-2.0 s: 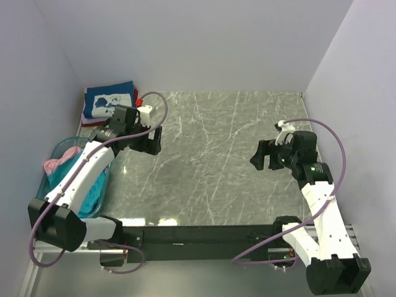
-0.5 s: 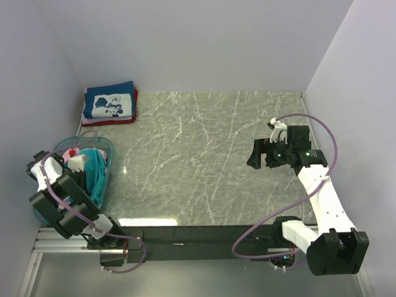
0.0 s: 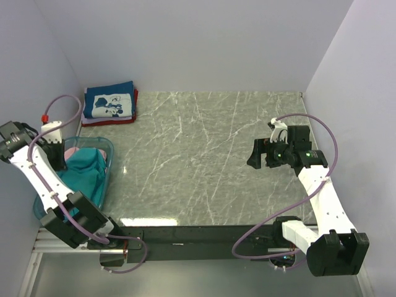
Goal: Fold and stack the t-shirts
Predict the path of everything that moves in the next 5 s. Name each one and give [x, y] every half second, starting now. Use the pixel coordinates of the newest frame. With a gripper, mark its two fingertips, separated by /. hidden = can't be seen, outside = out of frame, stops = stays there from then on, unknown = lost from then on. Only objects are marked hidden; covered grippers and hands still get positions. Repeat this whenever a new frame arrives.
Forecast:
teal t-shirt: [77, 181] [73, 149] [168, 67] [186, 126] [193, 152] [193, 152] [193, 152] [193, 152] [189, 162] [186, 170] [186, 170]
robot's left gripper: [67, 168]/[67, 168] [70, 84]/[70, 84] [135, 24]/[135, 24] [115, 127]/[127, 132] [133, 148]/[144, 158] [163, 122]/[173, 128] [186, 123]/[197, 130] [194, 131]/[194, 131] [170, 180]/[170, 181] [150, 192]/[150, 201] [139, 157]/[146, 163]
robot's right gripper: [248, 162]/[265, 159] [247, 161]/[264, 158] [251, 158]/[269, 156] [256, 152]/[274, 147] [245, 148]/[260, 145] [236, 140]/[249, 139] [249, 134]/[262, 136] [253, 133]/[266, 135] [252, 133]/[264, 135] [232, 132]/[245, 132] [233, 142]/[233, 142]

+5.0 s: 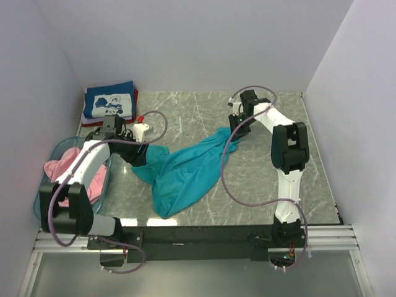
robot's left gripper: [139, 157]/[146, 163] [139, 151]/[148, 155] [139, 144]/[147, 146] [138, 146]/[148, 147] [143, 145]/[145, 146] [142, 143]/[147, 144] [142, 144]/[147, 145] [141, 143]/[147, 145] [140, 143]/[146, 144] [136, 143]/[143, 143] [145, 142]/[149, 143]
robot's right gripper: [231, 141]/[232, 140] [249, 167]/[249, 167] [246, 134]/[255, 129] [239, 139]/[245, 138] [246, 151]/[246, 151] [243, 147]/[250, 141] [244, 144]/[247, 137] [244, 147]/[247, 141] [245, 143]/[245, 143] stops

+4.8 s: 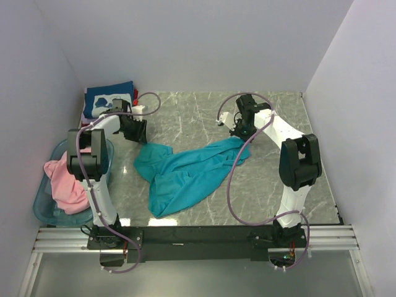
teal t-shirt: [187, 173] [188, 164] [188, 159] [188, 161] [187, 160] [187, 160] [187, 160] [190, 143] [194, 103] [197, 89] [207, 112]
robot's left gripper: [141, 142]/[147, 143] [147, 144]/[147, 144] [141, 126]/[141, 126] [156, 132]/[156, 132] [150, 118]/[158, 121] [151, 124]/[159, 126] [160, 124]/[160, 124] [141, 99]/[141, 99] [112, 48]/[112, 48] [110, 49]/[110, 49] [78, 66]/[78, 66]
robot's right gripper: [246, 142]/[246, 142] [248, 139]/[248, 139] [253, 135]/[253, 135] [254, 146]/[254, 146] [252, 149]/[252, 149] [251, 148]/[251, 148] [251, 145]/[251, 145] [256, 125]/[256, 125] [282, 70]/[282, 70] [296, 54]/[296, 54] [355, 61]/[355, 61]

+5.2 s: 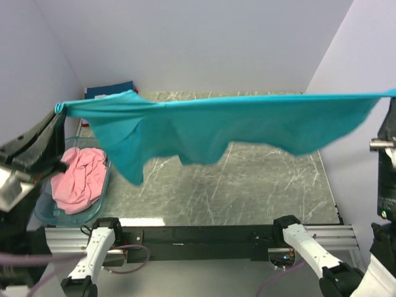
teal t-shirt: [213, 127] [210, 158] [202, 185] [198, 173] stops
robot's left gripper: [60, 101]/[60, 101] [104, 121]/[104, 121] [134, 140]/[134, 140] [142, 116]/[142, 116] [141, 107]/[149, 109] [140, 140]/[147, 142] [143, 162]/[150, 166] [141, 165]/[149, 169] [142, 165]/[145, 167] [142, 166]/[148, 169] [172, 204]/[172, 210]
robot's right gripper: [395, 85]/[395, 85] [305, 106]/[305, 106] [265, 138]/[265, 138] [259, 123]/[259, 123] [257, 120]/[264, 113] [260, 149]/[266, 144] [253, 167]/[259, 164] [253, 178]/[257, 176] [267, 187]/[267, 187] [277, 200]/[284, 194] [265, 183]/[270, 180]

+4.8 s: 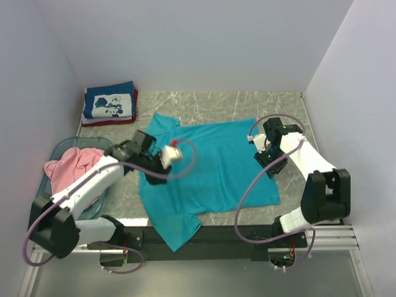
teal t-shirt: [200, 173] [200, 173] [207, 176] stops
robot's left gripper: [164, 177]/[166, 183] [177, 219]/[175, 226] [173, 226]/[170, 232] [173, 169]/[173, 178] [155, 112]/[162, 115] [157, 117]/[165, 119] [156, 116]/[165, 118] [158, 112]/[166, 113] [168, 115]/[173, 116] [170, 116]/[170, 116] [165, 107]/[165, 107]
robot's right gripper: [270, 178]/[275, 174] [264, 188]/[268, 186] [275, 198]/[279, 194] [265, 159]/[273, 154] [264, 123]/[272, 120] [262, 122]/[269, 119] [259, 128]/[265, 125] [261, 128]/[265, 126] [263, 128]/[264, 127] [263, 127]/[263, 127] [266, 121]/[266, 121]

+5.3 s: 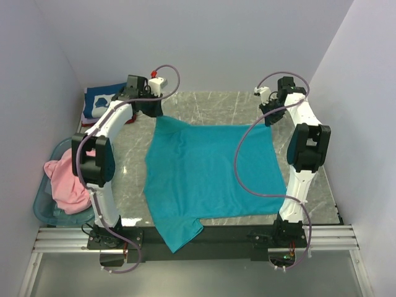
teal t-shirt: [209, 176] [209, 182] [210, 187] stops
robot's left gripper: [163, 114]/[163, 114] [165, 134]/[165, 134] [161, 161]/[161, 161] [164, 171]/[164, 171] [160, 172]/[165, 178] [179, 158]/[184, 163] [187, 166]/[188, 168] [186, 177]/[187, 179] [178, 167]/[182, 172] [146, 155]/[153, 156] [148, 162]/[154, 160]
robot's right gripper: [266, 125]/[266, 125] [266, 133]/[266, 133] [268, 143]/[268, 143] [269, 150]/[269, 150] [272, 151]/[274, 148] [267, 149]/[270, 147] [269, 159]/[272, 158] [273, 163]/[273, 163] [274, 158]/[275, 158] [259, 153]/[261, 152] [189, 166]/[190, 162]

